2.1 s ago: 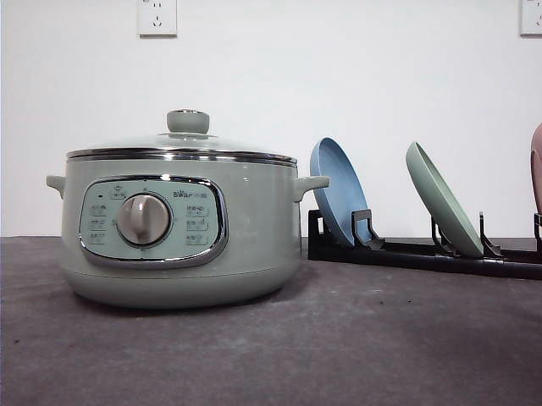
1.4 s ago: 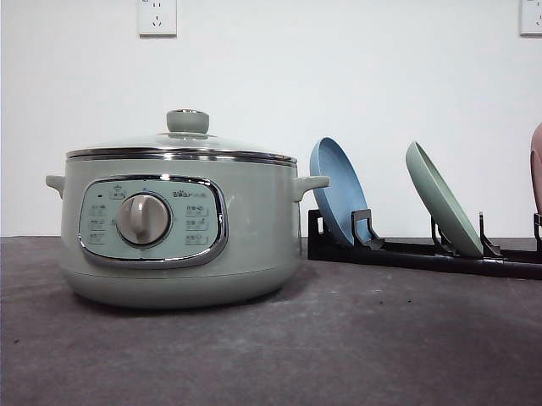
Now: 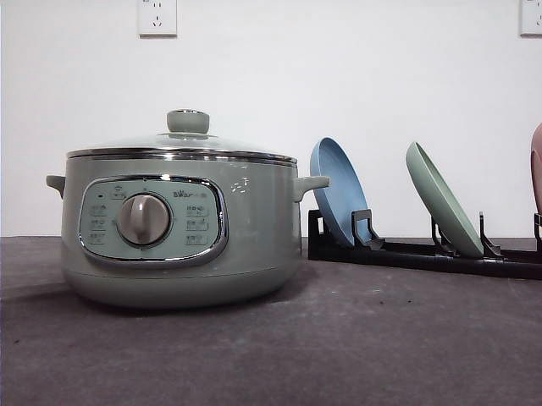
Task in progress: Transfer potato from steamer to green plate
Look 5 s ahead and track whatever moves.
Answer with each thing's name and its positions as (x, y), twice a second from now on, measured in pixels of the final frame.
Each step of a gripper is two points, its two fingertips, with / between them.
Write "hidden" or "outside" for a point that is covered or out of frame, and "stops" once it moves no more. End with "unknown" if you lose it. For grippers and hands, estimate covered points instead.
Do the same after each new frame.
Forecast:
green plate: (445, 200) (445, 200) (445, 200) (445, 200) (445, 200) (445, 200) (445, 200) (444, 200) (444, 201) (444, 190) (452, 104)
right gripper: outside outside outside outside outside (389, 56)/(450, 92) (385, 96)/(439, 123) (386, 128)/(430, 144) (397, 140)/(423, 146) (407, 140)/(418, 136) (412, 67)/(424, 62)

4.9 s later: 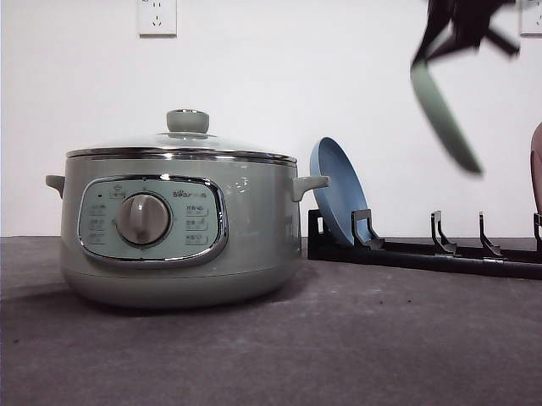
green plate: (445, 118) (491, 13) (517, 2) (484, 99) (478, 227) (476, 314) (483, 332) stops
left gripper: outside outside outside outside outside outside outside outside outside (132, 63)/(198, 25) (146, 91)/(206, 62)
right gripper: (412, 67)/(424, 62) outside outside (443, 42)/(453, 38) (436, 210)/(445, 201) (405, 304)/(430, 295) (329, 274)/(404, 271) (364, 0)/(432, 30) outside outside outside

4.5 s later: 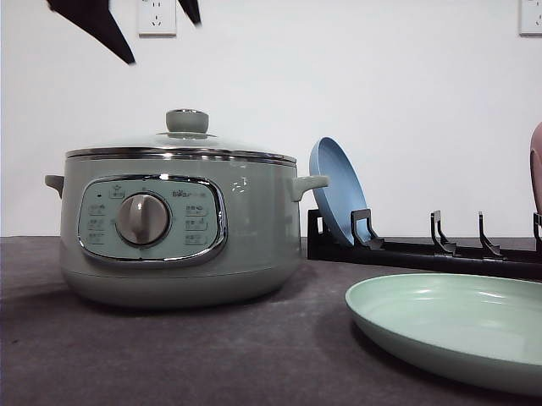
glass lid with green knob: (183, 142) (183, 142) (183, 142) (183, 142) (183, 142) (180, 139) (182, 96) (160, 83) (117, 89) (46, 94) (3, 96)
left gripper: (132, 63)/(198, 25) (146, 91)/(206, 62) (160, 119)/(214, 100) (169, 131)/(213, 123) (171, 129)/(210, 123) (168, 124)/(208, 118) (168, 75)/(208, 68) (146, 59)/(185, 53) (106, 64)/(144, 61) (40, 70)/(74, 67) (0, 74)/(30, 71)

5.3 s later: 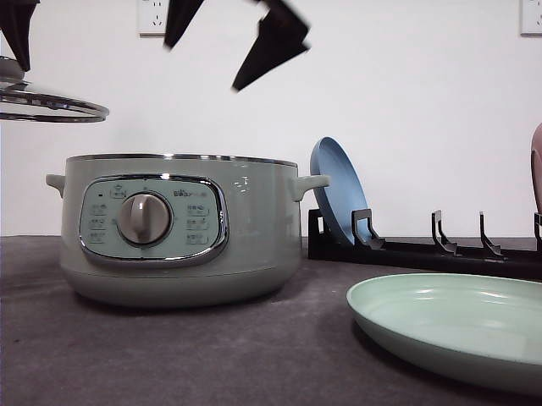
brown potato: hidden hidden hidden hidden hidden (229, 60) hidden (527, 36) (530, 271) (501, 300) (500, 308)
right gripper: (168, 47)/(235, 90) (165, 167)/(215, 179) (170, 194)/(212, 201) (174, 218)/(208, 222) (193, 127)/(233, 131) (207, 60)/(251, 64) outside (521, 34)/(540, 38) (509, 281)/(540, 277) (467, 305)/(517, 298) (456, 320)/(506, 310)

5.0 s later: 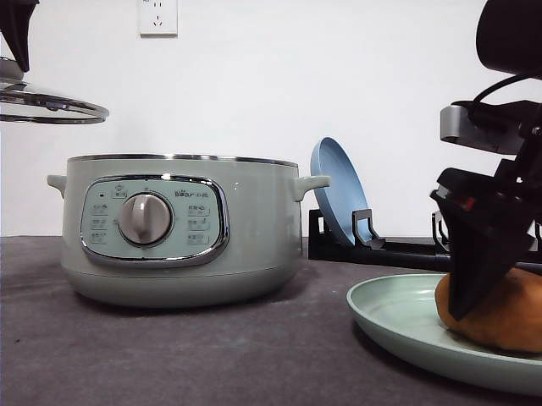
glass lid with green knob: (2, 97) (2, 97) (20, 97) (56, 96) (120, 95) (159, 90) (177, 89) (176, 114) (172, 128) (177, 134) (184, 138)
left gripper: (0, 74)/(26, 72) (0, 74)/(27, 72) (13, 73)/(47, 71) (46, 71)/(86, 69) (109, 69)/(148, 66) (147, 62)/(187, 58) (165, 62)/(205, 57) (165, 87)/(207, 82) (162, 102)/(203, 98) (168, 113)/(207, 109) (174, 121)/(213, 117)
right gripper: (456, 320)/(506, 310) (442, 92)/(529, 126) outside outside outside outside outside outside outside outside outside

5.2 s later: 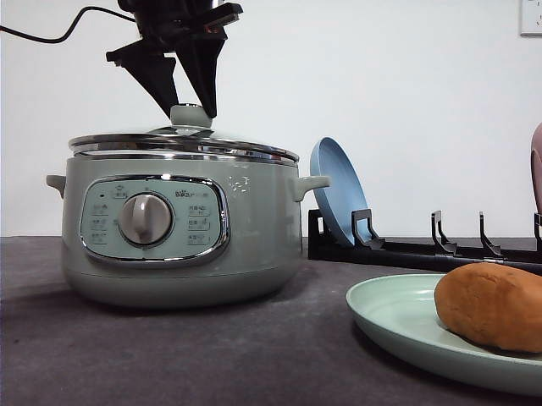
left gripper: (174, 122)/(213, 118) (173, 125)/(212, 121) (170, 125)/(212, 119) (150, 99)/(212, 80) (124, 18)/(188, 0) outside outside outside outside outside outside

